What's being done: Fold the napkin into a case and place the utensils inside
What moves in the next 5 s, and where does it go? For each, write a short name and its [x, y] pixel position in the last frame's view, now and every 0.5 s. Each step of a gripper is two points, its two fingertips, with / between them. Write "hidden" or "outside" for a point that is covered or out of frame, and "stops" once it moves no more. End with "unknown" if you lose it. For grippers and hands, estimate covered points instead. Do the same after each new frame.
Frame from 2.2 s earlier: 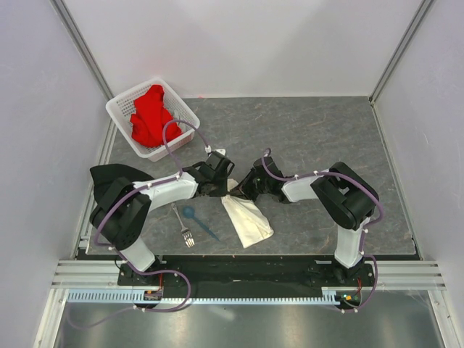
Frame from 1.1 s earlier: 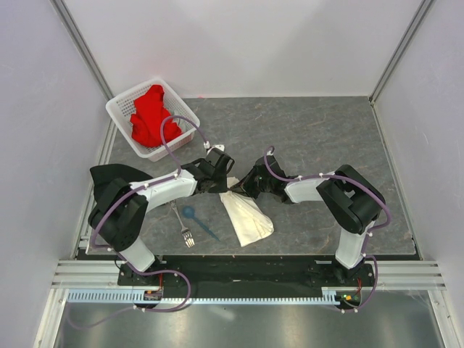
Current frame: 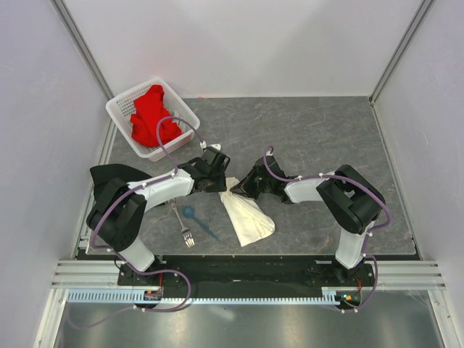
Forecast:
robot's left gripper: [219, 188]/[226, 188] [224, 189]/[224, 189] [227, 193]/[227, 193] [224, 195]/[224, 195] [216, 194]/[221, 194] [212, 196]/[218, 196] [216, 195]/[216, 195] [215, 196]/[215, 196] [214, 194]/[214, 194] [213, 198]/[213, 198] [213, 199]/[213, 199]
robot's right gripper: [232, 190]/[232, 190] [229, 192]/[229, 192] [228, 197]/[228, 197] [227, 184]/[227, 184] [225, 184]/[225, 184] [226, 184]/[226, 184] [221, 191]/[221, 191] [217, 197]/[217, 197] [213, 198]/[213, 198] [217, 201]/[219, 201] [220, 197]/[220, 197]

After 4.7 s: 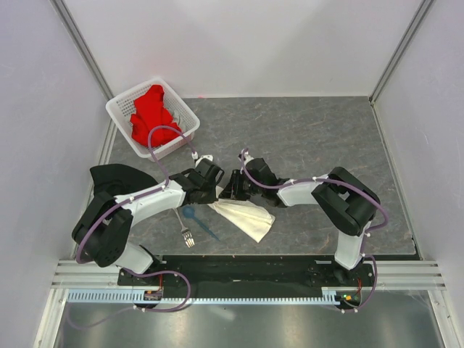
robot's left gripper: [213, 199]/[213, 199] [213, 197]/[213, 197] [212, 199]/[212, 199] [213, 197]/[213, 197] [217, 194]/[217, 194] [231, 184]/[232, 184] [218, 182]/[232, 182] [232, 220]/[240, 220] [241, 217]/[243, 216] [242, 222]/[242, 222] [247, 224]/[247, 224]
robot's right gripper: [220, 197]/[222, 197] [214, 200]/[214, 200] [215, 199]/[215, 199] [220, 196]/[220, 196] [220, 197]/[220, 197] [244, 190]/[246, 190] [252, 197]/[260, 196] [250, 220]/[263, 214] [256, 224]/[266, 219] [257, 220]/[257, 220] [250, 224]/[250, 224]

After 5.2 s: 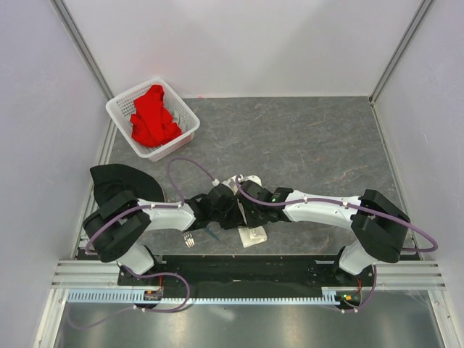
robot's left gripper: [248, 225]/[248, 225] [239, 231]/[239, 231] [246, 232]/[246, 232] [239, 234]/[240, 234] [228, 198]/[229, 198] [227, 211]/[227, 211] [228, 210]/[228, 210] [226, 192]/[226, 191] [224, 194]/[224, 194] [223, 197]/[223, 197] [223, 187]/[223, 187]
robot's right gripper: [249, 224]/[249, 224] [248, 224]/[248, 224] [244, 224]/[244, 224] [240, 227]/[241, 227] [237, 227]/[239, 227] [234, 228]/[246, 226] [234, 219]/[240, 218] [237, 229]/[239, 228] [235, 222]/[239, 222] [239, 225]/[242, 225] [238, 216]/[241, 215]

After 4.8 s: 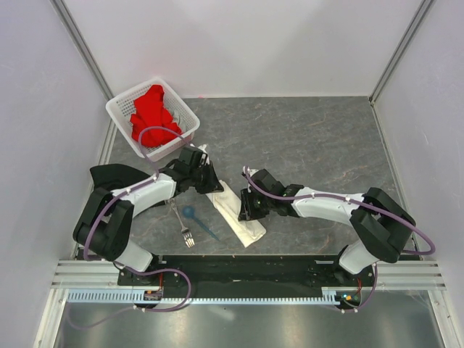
white cloth napkin: [237, 214] [238, 215] [235, 215] [235, 216] [235, 217] [234, 217] [232, 217] [226, 219] [227, 218] [232, 215] [237, 214]
robot's left gripper: [223, 190]/[223, 190] [220, 193]/[220, 193] [218, 194]/[218, 194] [218, 193]/[218, 193] [218, 192]/[218, 192] [214, 182]/[215, 181] [204, 167]/[205, 166] [198, 181]/[200, 180] [199, 194]/[200, 194] [215, 205]/[216, 205] [226, 195]/[227, 195]
robot's right gripper: [239, 219]/[243, 218] [239, 221]/[243, 220] [237, 223]/[242, 221] [223, 215]/[234, 209] [223, 225]/[234, 217] [231, 220]/[232, 220] [225, 214]/[225, 214] [218, 220]/[218, 220] [225, 217]/[225, 217] [237, 212]/[239, 213] [243, 197]/[255, 195]

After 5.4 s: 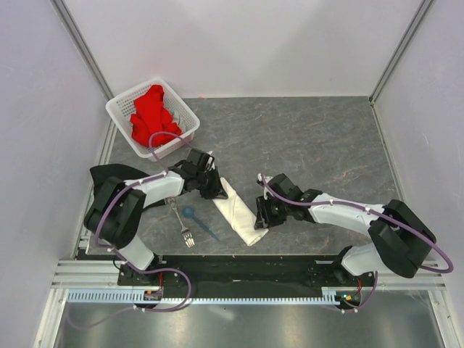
white cloth napkin: [240, 212] [241, 212] [238, 212] [238, 205] [243, 191] [244, 186] [243, 187] [238, 189] [230, 186] [227, 183] [227, 182]
robot's left gripper: [227, 197]/[227, 197] [223, 187]/[226, 186] [211, 184]/[214, 183] [210, 189]/[213, 188] [213, 191]/[216, 190] [215, 188]/[218, 187] [213, 191]/[216, 190] [219, 213]/[221, 212] [239, 218]/[242, 216] [251, 200]/[257, 198] [238, 210]/[238, 210]
robot's right gripper: [255, 227]/[260, 226] [257, 225]/[265, 223] [230, 244]/[237, 239] [238, 242]/[244, 239] [265, 199]/[272, 199] [266, 195]/[274, 195] [264, 204]/[272, 203] [254, 195]/[261, 195] [238, 179]/[244, 177] [258, 165]/[271, 164] [268, 185]/[280, 184]

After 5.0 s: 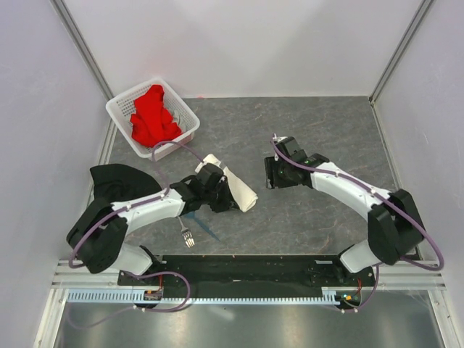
blue spoon: [199, 222] [199, 222] [199, 222] [199, 222] [199, 222] hidden [224, 204] [224, 203] [220, 187] [212, 173] [204, 167]
robot's left gripper: [239, 208]/[239, 208] [247, 209]/[247, 209] [231, 204]/[238, 203] [164, 193]/[175, 186] [155, 196]/[165, 187] [172, 199]/[181, 191] [197, 196]/[204, 192] [203, 198]/[207, 195] [201, 185]/[201, 185] [186, 162]/[186, 162] [186, 157]/[186, 157]
robot's right gripper: [267, 185]/[280, 184] [272, 182]/[285, 181] [250, 203]/[267, 196] [195, 229]/[207, 214] [199, 230]/[202, 225] [218, 221]/[218, 221] [227, 205]/[227, 205] [229, 207]/[229, 207] [239, 196]/[253, 184] [264, 189]/[270, 189] [262, 189]/[268, 190]

